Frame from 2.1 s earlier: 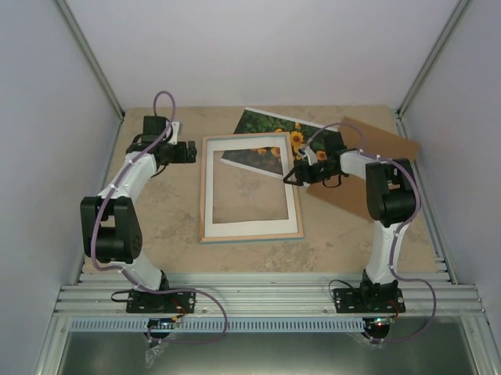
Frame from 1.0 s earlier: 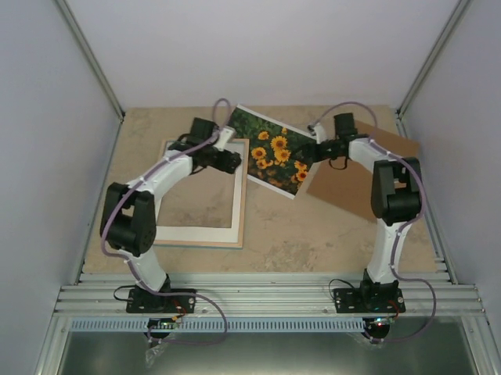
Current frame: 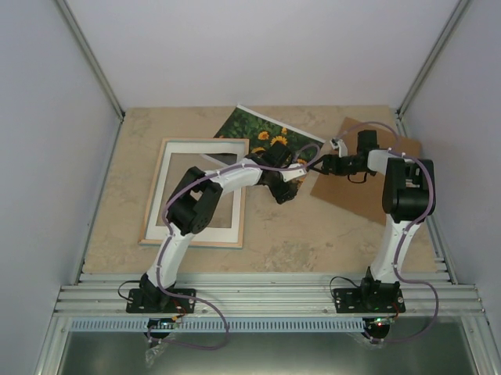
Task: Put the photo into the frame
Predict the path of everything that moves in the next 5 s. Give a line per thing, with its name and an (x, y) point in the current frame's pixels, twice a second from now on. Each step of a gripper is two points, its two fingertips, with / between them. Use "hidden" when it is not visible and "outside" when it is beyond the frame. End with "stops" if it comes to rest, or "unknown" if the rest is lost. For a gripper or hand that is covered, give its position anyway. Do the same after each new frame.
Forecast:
sunflower photo: (265, 149) (264, 148) (264, 148) (265, 147) (275, 142) (300, 134) (308, 131) (303, 130) (278, 153) (246, 189) (222, 191)
robot's left gripper: (281, 177)/(292, 199) (285, 177)/(292, 189) (286, 177)/(292, 189) (286, 178)/(293, 189) (275, 158)/(291, 178) (256, 134)/(275, 160) (267, 129)/(282, 154) (266, 142)/(266, 142) (238, 160)/(238, 160) (204, 174)/(204, 174) (183, 172)/(183, 172)
robot's right gripper: (311, 167)/(322, 169) (311, 168)/(322, 171) (298, 172)/(304, 178) (294, 174)/(296, 179) (307, 165)/(307, 165) (326, 135)/(326, 135) (323, 128)/(323, 128) (325, 124)/(325, 127) (335, 129)/(346, 120) (318, 154)/(330, 148) (309, 158)/(320, 151)

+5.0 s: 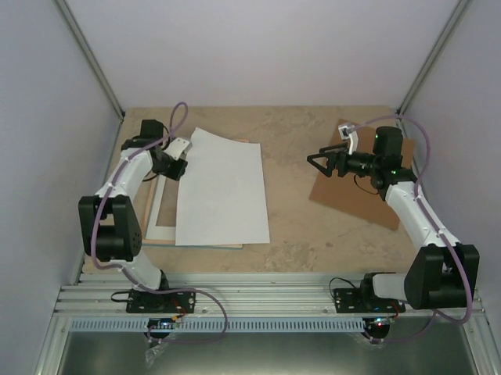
wooden picture frame: (198, 192) (198, 192) (198, 192) (198, 192) (198, 192) (198, 192) (213, 190) (232, 187) (243, 185) stops
sunflower photo: (222, 191) (212, 190) (203, 189) (199, 189) (199, 191) (199, 191) (213, 189) (232, 186) (243, 184) stops
robot's left gripper: (183, 172)/(183, 172) (168, 166)/(168, 166) (160, 167)/(160, 167) (166, 171)/(166, 171) (142, 166)/(161, 171) (145, 191)/(162, 190) (184, 190)/(197, 192) (193, 172)/(210, 177) (270, 163)/(284, 176) (305, 171)/(321, 180) (311, 182)/(328, 185)
robot's right gripper: (309, 158)/(320, 151) (308, 159)/(320, 151) (308, 159)/(320, 151) (308, 159)/(320, 151) (307, 159)/(319, 152) (305, 161)/(317, 155) (303, 166)/(315, 162) (325, 163)/(340, 157) (382, 180)/(404, 180) (394, 202)/(415, 208) (390, 195)/(408, 201)

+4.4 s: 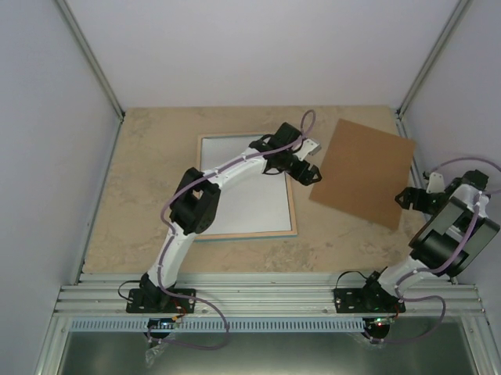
brown backing board: (365, 173) (360, 170) (354, 167) (344, 166) (330, 166) (318, 166) (318, 166) (320, 166) (325, 158) (328, 150) (321, 108)
robot's left gripper: (304, 167)/(320, 179) (311, 179)/(328, 182) (308, 183)/(323, 184) (311, 178)/(325, 178) (281, 186)/(295, 186) (270, 180)/(283, 179) (272, 182)/(285, 180) (277, 183)/(283, 182) (296, 170)/(300, 169) (294, 164)/(294, 164) (271, 112)/(271, 112)
robot's right gripper: (396, 198)/(419, 204) (393, 198)/(412, 205) (379, 185)/(397, 189) (374, 182)/(391, 186) (351, 183)/(365, 185) (346, 185)/(359, 187) (346, 185)/(359, 187) (348, 185)/(361, 187) (348, 185)/(361, 188) (352, 180)/(368, 181) (393, 124)/(421, 108)

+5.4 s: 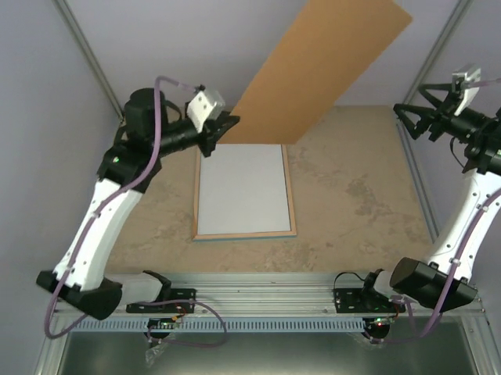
brown backing board: (315, 69) (270, 135) (271, 187) (275, 193) (279, 198) (287, 186) (297, 159) (304, 126) (291, 116) (284, 122) (280, 123)
robot's left gripper: (237, 117)/(238, 117) (205, 156)/(205, 157) (212, 193)/(212, 193) (217, 202)/(217, 202) (217, 206)/(217, 205) (218, 204)/(218, 204) (212, 176)/(209, 181) (193, 107)/(215, 140) (208, 136)/(226, 147) (220, 131)/(226, 137) (221, 124)/(221, 125)
robot's right gripper: (396, 106)/(420, 88) (410, 95)/(435, 82) (333, 137)/(345, 118) (312, 172)/(319, 157) (314, 168)/(321, 152) (315, 163)/(316, 160) (334, 142)/(334, 142) (351, 114)/(352, 113) (342, 108)/(342, 107) (336, 111)/(336, 111) (333, 114)/(333, 114)

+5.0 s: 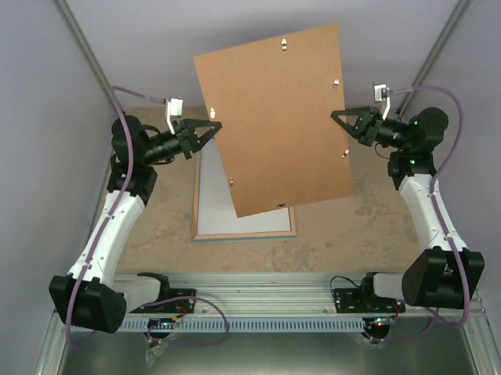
brown backing board: (279, 123) (273, 142) (263, 161) (257, 170) (251, 175) (247, 177) (242, 177) (240, 179) (240, 183) stops
robot's left gripper: (221, 124)/(221, 125) (221, 133)/(221, 133) (216, 144)/(217, 144) (212, 154)/(213, 153) (207, 159)/(208, 159) (205, 160)/(207, 160) (203, 161)/(206, 160) (192, 162)/(199, 162) (176, 157)/(189, 155) (178, 169)/(189, 167) (182, 168)/(190, 167)
robot's right gripper: (332, 115)/(332, 115) (319, 144)/(320, 143) (307, 160)/(307, 160) (297, 169)/(298, 169) (288, 170)/(289, 170) (284, 170)/(285, 171) (281, 169)/(282, 170) (275, 171)/(275, 172) (275, 174)/(276, 175) (275, 175)/(280, 177) (277, 177)/(281, 178)

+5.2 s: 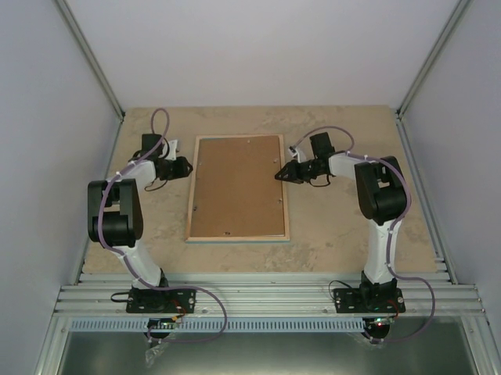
robot's left gripper: (185, 170)/(192, 168) (191, 169)/(199, 169) (196, 169)/(204, 168) (199, 168)/(200, 168) (203, 167)/(203, 168) (229, 175)/(229, 175) (210, 163)/(215, 164) (200, 167)/(206, 168) (204, 170)/(205, 170) (212, 175)/(212, 175) (224, 177)/(224, 177)

